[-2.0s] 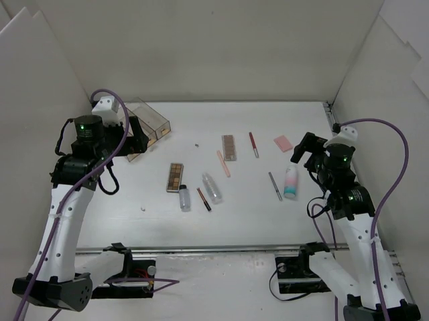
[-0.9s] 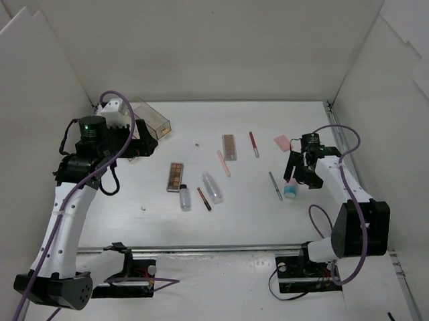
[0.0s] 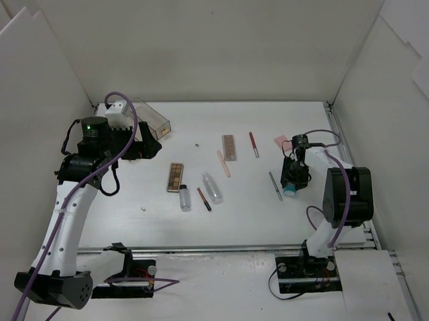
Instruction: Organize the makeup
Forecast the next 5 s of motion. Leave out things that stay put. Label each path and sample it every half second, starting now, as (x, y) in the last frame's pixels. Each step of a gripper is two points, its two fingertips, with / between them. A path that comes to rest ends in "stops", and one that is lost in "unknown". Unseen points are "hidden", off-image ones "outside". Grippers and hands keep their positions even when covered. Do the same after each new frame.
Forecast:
pink and teal bottle: (290, 179) (270, 142) (238, 145) (226, 145) (223, 145) (221, 145) (219, 144) (185, 128) (146, 97) (140, 98) (141, 102)
robot's left gripper: (138, 145)/(161, 145) (160, 144)/(179, 144) (203, 140)/(219, 142) (218, 138)/(232, 141) (221, 138)/(231, 138) (223, 141)/(234, 142) (223, 141)/(230, 142) (180, 117)/(189, 117) (143, 88)/(152, 88) (137, 91)/(145, 90) (140, 94)/(147, 93)
robot's right gripper: (284, 188)/(293, 190) (266, 160)/(275, 159) (235, 163)/(242, 159) (223, 168)/(230, 163) (220, 166)/(226, 160) (218, 163)/(224, 158) (214, 163)/(227, 154) (233, 159)/(254, 149) (247, 171)/(268, 160) (243, 174)/(264, 164) (243, 169)/(263, 161)

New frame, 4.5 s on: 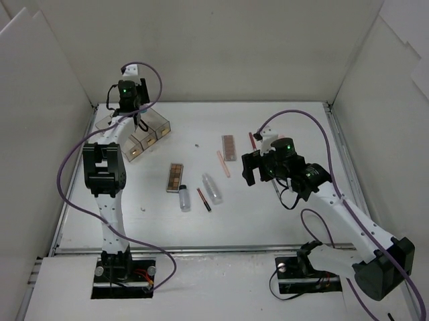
pink and teal bottle: (140, 98) (141, 102) (142, 106) (142, 109) stops
clear spray bottle: (212, 188) (212, 188) (212, 188) (212, 188) (212, 188) (212, 188) (212, 187) (213, 185) (213, 183) (210, 160) (210, 156)
robot's left gripper: (137, 91)/(145, 90) (140, 94)/(147, 93) (138, 99)/(145, 98) (134, 105)/(147, 102) (127, 99)/(143, 95) (117, 95)/(136, 89) (129, 146)/(148, 140) (140, 169)/(157, 163) (150, 166)/(166, 161) (192, 156)/(205, 153) (210, 153)/(221, 152)
robot's right gripper: (243, 174)/(264, 165) (243, 169)/(263, 161) (243, 168)/(263, 161) (242, 169)/(262, 161) (242, 168)/(262, 160) (225, 174)/(241, 166) (210, 192)/(223, 186) (209, 199)/(218, 194) (214, 195)/(221, 191) (211, 169)/(218, 165) (211, 171)/(218, 166)

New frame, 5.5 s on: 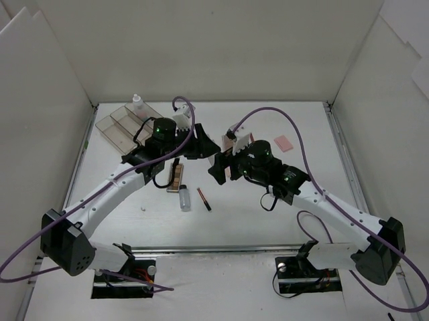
clear spray bottle: (210, 151) (197, 138) hidden hidden hidden hidden hidden hidden (150, 116) stops
robot's left gripper: (213, 148)/(219, 148) (168, 112)/(176, 111) (153, 109)/(160, 108) (142, 104)/(149, 103) (146, 110)/(153, 109) (144, 110)/(154, 108) (145, 116)/(157, 113) (149, 108)/(164, 105) (176, 184)/(186, 185) (184, 194)/(193, 195) (187, 192)/(195, 192)
robot's right gripper: (209, 170)/(225, 160) (230, 170)/(248, 161) (238, 172)/(257, 164) (242, 174)/(261, 168) (241, 176)/(260, 170) (241, 176)/(260, 170) (241, 174)/(260, 168) (243, 173)/(262, 166) (243, 175)/(262, 168) (245, 180)/(264, 173) (244, 181)/(263, 174)

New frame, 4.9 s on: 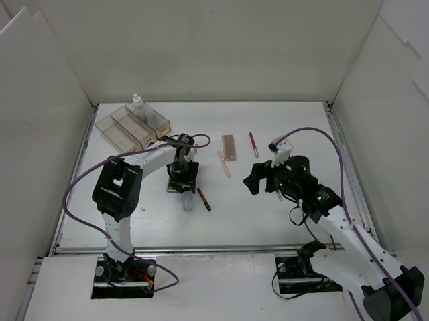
small clear bottle with black cap: (187, 198) (188, 199) (191, 186) hidden hidden hidden hidden hidden hidden hidden hidden
robot's left gripper: (186, 193)/(194, 193) (188, 194)/(194, 194) (191, 180)/(196, 180) (165, 117)/(171, 117) (152, 108)/(158, 107) (151, 105)/(156, 104) (153, 108)/(158, 107) (152, 114)/(158, 112) (149, 118)/(159, 115) (147, 115)/(161, 112) (156, 149)/(172, 147)

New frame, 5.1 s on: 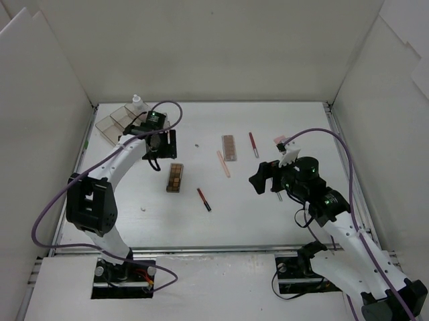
dark brown eyeshadow palette: (175, 177) (175, 177) (174, 174) (162, 155) (134, 124) (137, 129) stops
robot's left gripper: (158, 158)/(174, 157) (167, 180)/(186, 181) (173, 180)/(182, 180) (154, 152)/(163, 149) (135, 127)/(141, 121) (133, 126)/(139, 119) (132, 131)/(140, 121) (156, 141)/(169, 136) (139, 165)/(160, 159) (137, 174)/(158, 168) (137, 175)/(159, 169)
robot's right gripper: (250, 178)/(270, 172) (250, 180)/(269, 174) (250, 181)/(270, 174) (250, 181)/(269, 175) (251, 180)/(271, 174) (253, 181)/(273, 175) (255, 182)/(276, 176) (250, 169)/(271, 166) (268, 151)/(288, 153) (280, 144)/(298, 144) (277, 144)/(293, 143)

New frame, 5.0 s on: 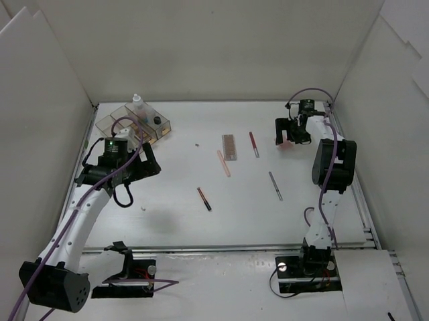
small pink compact: (284, 143) (284, 143) (277, 146) (246, 138) (220, 150) (211, 152) (207, 149) (157, 125) (138, 124) (136, 129) (134, 130)
robot's left gripper: (137, 175)/(159, 169) (138, 176)/(159, 169) (141, 175)/(161, 169) (163, 155)/(177, 148) (195, 149)/(207, 143) (203, 148)/(210, 145) (207, 147)/(208, 147) (154, 120)/(155, 120) (137, 124)/(137, 123) (131, 127)/(139, 120) (129, 122)/(130, 121)
robot's right gripper: (277, 144)/(294, 143) (278, 146)/(290, 144) (277, 149)/(286, 147) (244, 139)/(253, 136) (213, 156)/(222, 152) (206, 157)/(214, 152) (200, 158)/(217, 149) (225, 153)/(245, 145) (237, 160)/(258, 152) (241, 160)/(262, 153) (235, 156)/(256, 152)

